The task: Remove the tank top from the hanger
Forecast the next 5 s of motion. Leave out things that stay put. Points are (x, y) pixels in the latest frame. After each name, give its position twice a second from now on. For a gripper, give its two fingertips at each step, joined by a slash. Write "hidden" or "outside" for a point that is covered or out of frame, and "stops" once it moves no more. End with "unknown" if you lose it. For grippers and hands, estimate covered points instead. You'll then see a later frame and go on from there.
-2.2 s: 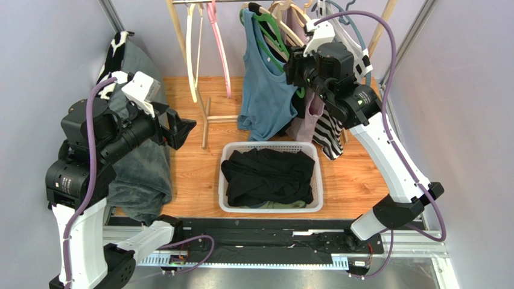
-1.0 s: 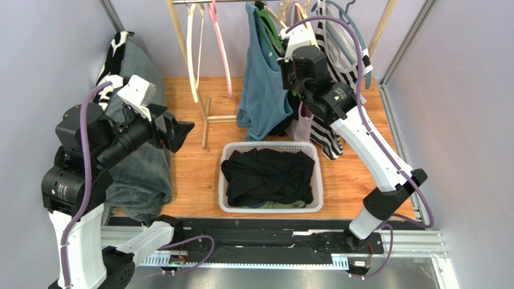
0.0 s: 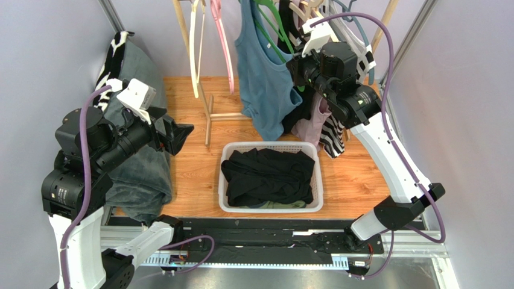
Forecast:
blue tank top: (265, 78) (269, 80) (270, 102) (272, 123) (273, 145) (273, 165) (273, 178) (272, 180) (270, 181) (266, 182) (264, 181)
green hanger: (277, 37) (280, 38) (281, 56) (281, 74) (281, 91) (274, 128) (268, 153) (266, 155) (258, 155) (248, 155) (240, 155)
robot's left gripper: (167, 110)/(193, 124) (166, 110)/(192, 125) (167, 110)/(193, 125) (168, 110)/(194, 127) (170, 115)/(194, 140) (194, 115)/(207, 149) (207, 131)/(211, 153) (210, 142)/(211, 145) (220, 146)/(220, 150) (223, 146)/(223, 151) (223, 154)/(223, 154)
robot's right gripper: (290, 62)/(291, 62) (294, 69)/(295, 69) (326, 96)/(327, 95) (356, 90)/(357, 89) (324, 133)/(325, 132) (321, 166)/(321, 164) (318, 173)/(319, 171) (314, 172)/(314, 171) (305, 171)/(305, 170) (295, 169)/(295, 168) (292, 163)/(296, 148)

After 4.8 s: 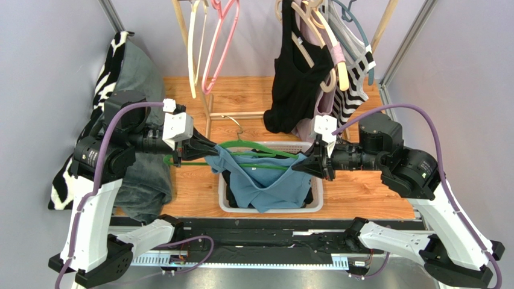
blue tank top: (263, 182) (265, 180) (267, 175) (264, 173) (263, 172) (266, 168) (267, 170) (258, 176) stops
green hanger: (239, 155) (241, 155) (241, 147) (239, 144) (239, 143) (239, 144) (240, 144) (251, 147) (255, 156) (255, 159) (259, 156)
robot's left gripper: (223, 152)/(223, 152) (223, 153)/(223, 153) (220, 146)/(220, 146) (219, 143)/(219, 143) (219, 143)/(219, 143) (219, 144)/(219, 144) (218, 144)/(218, 144) (228, 135)/(228, 135) (235, 153)/(235, 153) stops
robot's right gripper: (290, 167)/(290, 165) (304, 158)/(314, 140) (316, 170)/(325, 157) (292, 158)/(301, 147) (289, 142)/(289, 142) (320, 132)/(320, 132) (328, 144)/(328, 144) (327, 158)/(340, 142) (295, 154)/(303, 136) (298, 172)/(301, 156) (296, 167)/(296, 166)

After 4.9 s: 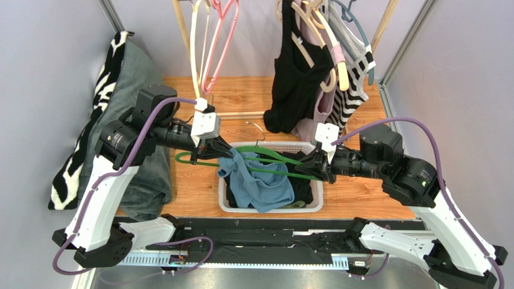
blue tank top: (256, 182) (259, 171) (262, 174) (262, 173) (263, 171) (263, 171) (263, 170) (262, 164) (261, 172) (261, 179) (261, 182)
green hanger: (254, 160) (276, 142) (282, 146) (282, 146) (287, 139) (288, 139) (288, 139) (306, 154) (308, 134) (310, 114) (299, 100)
robot's left gripper: (235, 155)/(235, 155) (224, 109)/(234, 137) (233, 122)/(240, 144) (227, 111)/(237, 137) (230, 118)/(240, 141) (243, 125)/(250, 142) (252, 132)/(252, 132) (240, 105)/(240, 105) (245, 113)/(245, 113) (255, 155)/(255, 155) (248, 162)/(249, 165)
robot's right gripper: (295, 167)/(296, 165) (315, 161)/(315, 160) (321, 163)/(321, 162) (320, 160)/(320, 160) (321, 158)/(322, 158) (321, 159)/(321, 159) (321, 159)/(321, 159) (340, 173)/(341, 173) (390, 179)/(391, 179) (341, 136)/(341, 136) (319, 119)/(319, 119)

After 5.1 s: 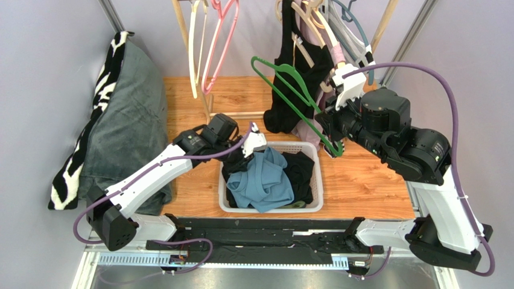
green hanger: (297, 98) (288, 78) (281, 58) (270, 37) (261, 31) (260, 33) (262, 35) (255, 39) (256, 40) (258, 40) (254, 39)
robot's left gripper: (245, 166)/(247, 171) (239, 163)/(244, 185) (238, 135)/(245, 163) (221, 148)/(221, 183) stops
robot's right gripper: (317, 115)/(317, 115) (305, 92)/(305, 92) (297, 74)/(297, 74) (286, 54)/(286, 54) (277, 47)/(277, 47) (278, 49)/(278, 48) (278, 53)/(279, 53) (243, 70)/(257, 63) (271, 58)/(289, 50) (315, 41)/(334, 39) (309, 51)/(328, 48)

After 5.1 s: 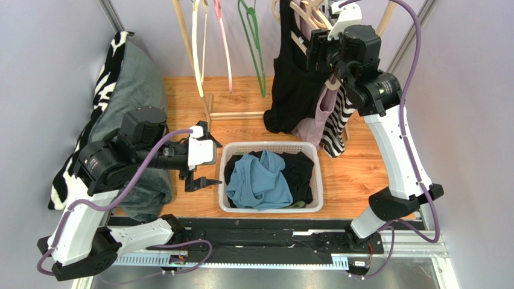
green hanger: (253, 38) (265, 42) (257, 41) (262, 41) (260, 40) (260, 41) (260, 41) (261, 41) (254, 41) (244, 41) (237, 41)
black tank top: (296, 76) (296, 76) (295, 76) (288, 76) (288, 76) (290, 76) (292, 76) (284, 75) (271, 72) (267, 71) (271, 73)
beige wooden hanger: (311, 40) (309, 40) (308, 40) (301, 40) (303, 40) (304, 39) (304, 39) (290, 40) (268, 41) (264, 41) (271, 41)
robot's right gripper: (310, 50)/(329, 48) (316, 45)/(335, 43) (318, 46)/(335, 45) (303, 58)/(313, 55) (301, 60)/(317, 56) (308, 53)/(330, 49) (310, 51)/(332, 48) (304, 56)/(306, 56) (276, 54)/(277, 53) (251, 55)/(252, 55) (274, 47)/(276, 47)

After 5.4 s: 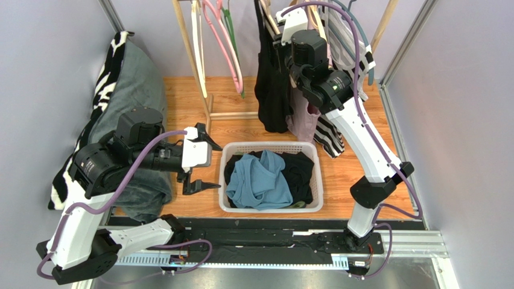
black tank top: (274, 74) (271, 72) (267, 70) (265, 69) (268, 71) (271, 74) (275, 77) (282, 82) (296, 90) (301, 94) (304, 96)
beige wooden hanger: (277, 40) (273, 39) (270, 37) (268, 37) (272, 42) (275, 45) (280, 48) (291, 53) (320, 62) (348, 56) (365, 52)
robot's right gripper: (282, 51)/(289, 49) (268, 49)/(288, 43) (276, 57)/(278, 57) (274, 52)/(275, 52) (283, 57)/(284, 56) (285, 62)/(286, 62) (289, 61)/(290, 61) (300, 71)/(301, 71) (337, 118)/(338, 117) (367, 92)/(369, 90) (356, 107)/(358, 105)

